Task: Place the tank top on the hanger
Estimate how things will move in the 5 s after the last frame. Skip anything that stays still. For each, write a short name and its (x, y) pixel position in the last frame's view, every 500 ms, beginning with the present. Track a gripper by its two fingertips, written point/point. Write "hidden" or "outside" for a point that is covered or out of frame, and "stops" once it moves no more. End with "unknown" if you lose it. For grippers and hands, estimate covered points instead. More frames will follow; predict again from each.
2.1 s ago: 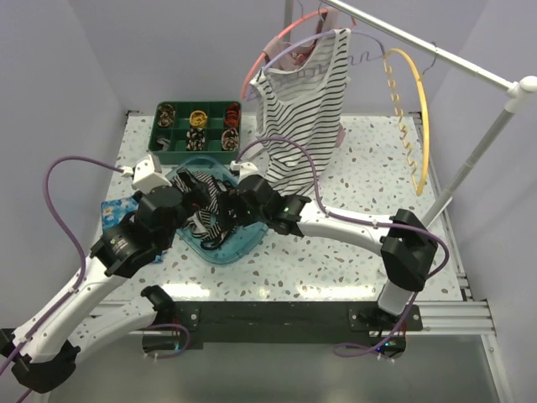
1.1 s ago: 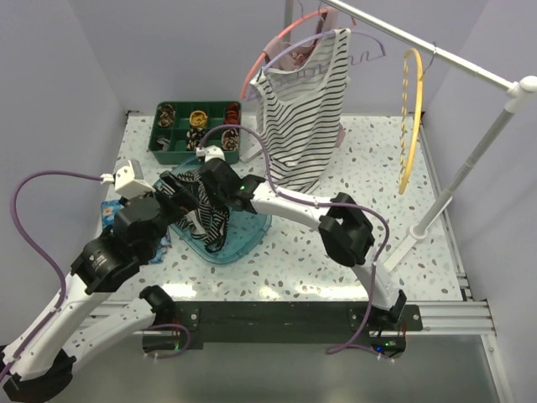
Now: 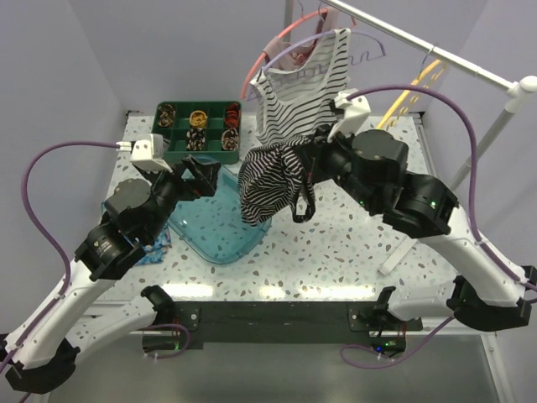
black striped tank top: (275, 177) (301, 182) (288, 219) (281, 241) (285, 240) (285, 240) (287, 239) (287, 238) (284, 235) (284, 234) (294, 231)
robot's left gripper: (186, 163)/(218, 162) (191, 164)/(222, 164) (190, 178)/(222, 176) (233, 195)/(257, 202) (263, 243)/(273, 251) (266, 276)/(277, 282) (274, 276)/(285, 280) (277, 275)/(290, 278) (281, 270)/(293, 273) (278, 271)/(296, 275) (283, 268)/(283, 268)
robot's right gripper: (298, 146)/(299, 146) (319, 144)/(319, 144) (253, 242)/(273, 226) (299, 254)/(321, 248) (293, 259)/(310, 254) (287, 260)/(304, 254) (294, 265)/(309, 261) (295, 259)/(297, 259) (293, 227)/(294, 226) (300, 221)/(301, 221) (311, 213)/(311, 213)

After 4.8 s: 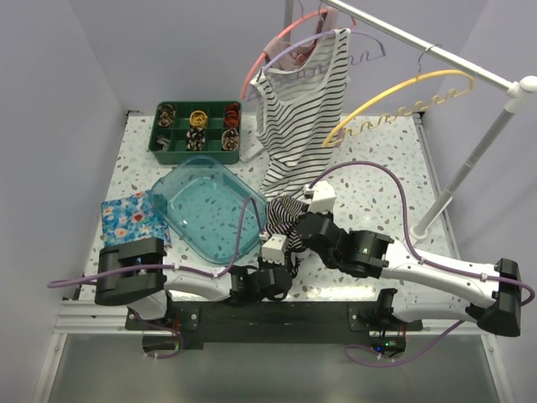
black striped tank top: (284, 233) (312, 227) (306, 216) (309, 250) stops
robot's left gripper: (287, 273)/(287, 273) (265, 215)/(265, 215) (243, 144)/(243, 144) (266, 218)/(266, 218) (263, 217)/(269, 220) (268, 171)/(283, 178) (336, 108)/(358, 126) (352, 111)/(375, 133) (362, 122)/(383, 143) (365, 126)/(374, 135) (373, 124)/(378, 129)
robot's right gripper: (304, 220)/(304, 220) (336, 183)/(337, 183) (367, 149)/(367, 149) (334, 226)/(336, 226) (303, 248)/(330, 238) (291, 262)/(316, 247) (295, 266)/(320, 256) (295, 269)/(321, 259) stops

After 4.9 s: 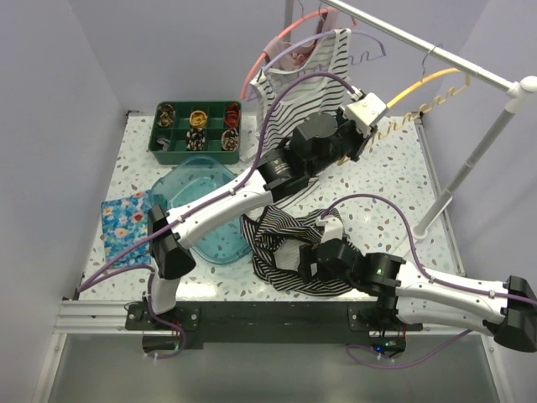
yellow hanger: (404, 107) (409, 112) (406, 108) (397, 97) (383, 97) (353, 107) (310, 128) (273, 154) (258, 181) (249, 200) (251, 219)
robot's left gripper: (371, 124)/(377, 130) (377, 126)/(381, 131) (377, 126)/(380, 129) (368, 105)/(371, 108) (352, 111)/(355, 114) (321, 117)/(324, 120) (274, 145)/(277, 148) (231, 173)/(234, 176) (216, 199)/(219, 202) (215, 209)/(218, 212) (217, 218)/(219, 221)
robot's right gripper: (299, 268)/(324, 260) (300, 269)/(326, 261) (301, 269)/(326, 261) (301, 270)/(326, 261) (303, 270)/(329, 261) (310, 259)/(337, 252) (321, 260)/(346, 256) (327, 240)/(328, 239) (326, 203)/(334, 204) (334, 217)/(346, 219) (328, 245)/(335, 247)

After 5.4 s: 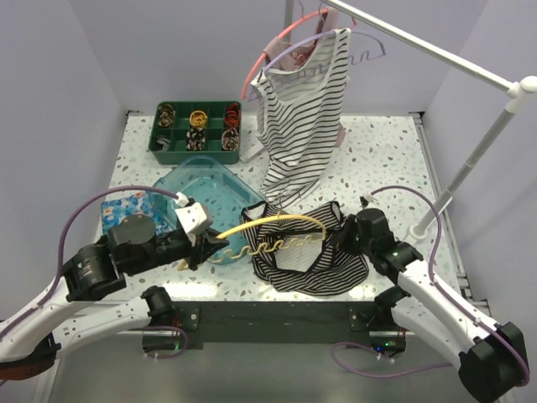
yellow hanger: (255, 238) (258, 240) (265, 240) (274, 242) (284, 236) (289, 231) (293, 233) (295, 233) (298, 232) stops
robot's left gripper: (228, 237)/(230, 240) (230, 240)/(232, 243) (239, 241)/(241, 244) (245, 246)/(247, 248) (257, 240)/(259, 242) (259, 234)/(261, 236) (267, 235)/(269, 238) (268, 241)/(270, 243) (272, 235)/(274, 238) (277, 234)/(278, 236) (279, 233)/(281, 235)
robot's right gripper: (331, 239)/(332, 239) (332, 232)/(332, 232) (327, 221)/(327, 221) (322, 213)/(322, 214) (321, 208)/(321, 208) (322, 211)/(322, 211) (322, 200)/(322, 200) (338, 208)/(357, 213) (322, 201)/(339, 200) (307, 195)/(323, 193) (307, 193)/(318, 192)

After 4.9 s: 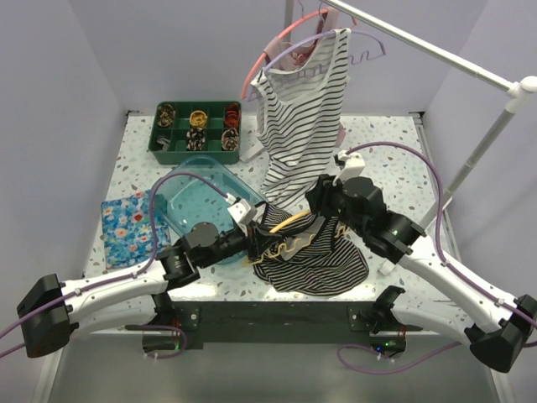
yellow hanger: (300, 232) (303, 232) (304, 232) (304, 231) (305, 232) (309, 235) (311, 234) (316, 230) (322, 222) (321, 212) (319, 205)
robot's left gripper: (278, 233)/(280, 235) (281, 232)/(283, 235) (282, 234)/(284, 236) (266, 210)/(281, 219) (249, 216)/(255, 217) (257, 233)/(265, 236) (259, 236)/(266, 239) (260, 234)/(260, 234) (254, 233)/(254, 233) stops
robot's right gripper: (307, 193)/(319, 191) (309, 195)/(319, 194) (317, 199)/(319, 199) (320, 198)/(322, 197) (322, 200)/(323, 200) (323, 203)/(325, 203) (329, 202)/(331, 201) (336, 198)/(338, 198) (346, 192)/(348, 192) (346, 182)/(348, 182) (347, 176)/(349, 176)

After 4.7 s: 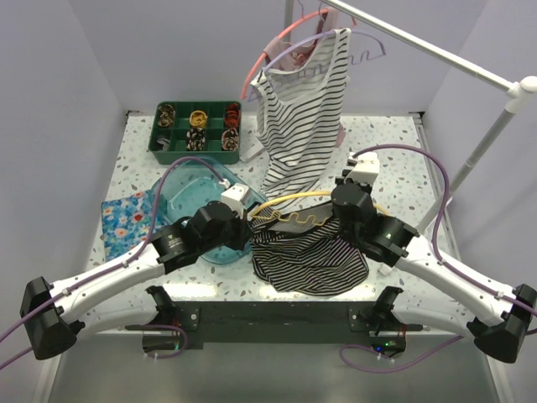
black striped tank top: (308, 249) (308, 248) (308, 248) (307, 246) (303, 243) (302, 240) stops
yellow hanger: (321, 209) (318, 202) (319, 204) (322, 207) (323, 209) (318, 202) (306, 197) (295, 194) (289, 185) (297, 185) (301, 192)
robot's left gripper: (252, 233)/(252, 233) (254, 235)/(254, 235) (250, 232)/(250, 232) (245, 215)/(245, 215) (250, 201)/(250, 201) (259, 197)/(259, 197) (263, 178)/(263, 178) (260, 171)/(260, 171) (253, 164)/(266, 170) (235, 136)/(253, 159) (254, 180)/(263, 205)
robot's right gripper: (347, 179)/(349, 179) (346, 174)/(349, 174) (346, 175)/(349, 175) (351, 179)/(353, 180) (347, 179)/(349, 179) (343, 172)/(345, 172) (329, 168)/(331, 168) (315, 160)/(317, 160) (310, 148)/(313, 148) (324, 145)/(326, 144) (325, 152)/(328, 151)

